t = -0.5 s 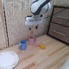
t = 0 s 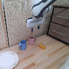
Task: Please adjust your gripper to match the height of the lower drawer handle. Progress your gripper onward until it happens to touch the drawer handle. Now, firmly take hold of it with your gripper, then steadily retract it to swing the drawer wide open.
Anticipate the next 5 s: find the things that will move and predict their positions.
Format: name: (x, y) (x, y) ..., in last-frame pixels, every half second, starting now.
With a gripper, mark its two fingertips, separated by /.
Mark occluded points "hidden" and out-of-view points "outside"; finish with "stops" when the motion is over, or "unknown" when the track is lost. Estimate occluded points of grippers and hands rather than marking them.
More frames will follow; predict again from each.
brown fabric drawer with metal handle: (60, 33) (60, 33) (60, 33) (60, 33) (60, 33) (60, 33) (60, 33) (60, 33) (60, 33) (59, 33) (58, 34)
gripper: (38, 29)/(32, 30) (41, 29)/(36, 32) (42, 29)/(38, 33) (44, 30)/(40, 34) (46, 31)/(44, 36) (49, 32)/(47, 37) (54, 32)/(52, 37) (59, 32)/(57, 36) (60, 32)/(58, 36) (60, 33)/(59, 33) (57, 34)/(56, 34)

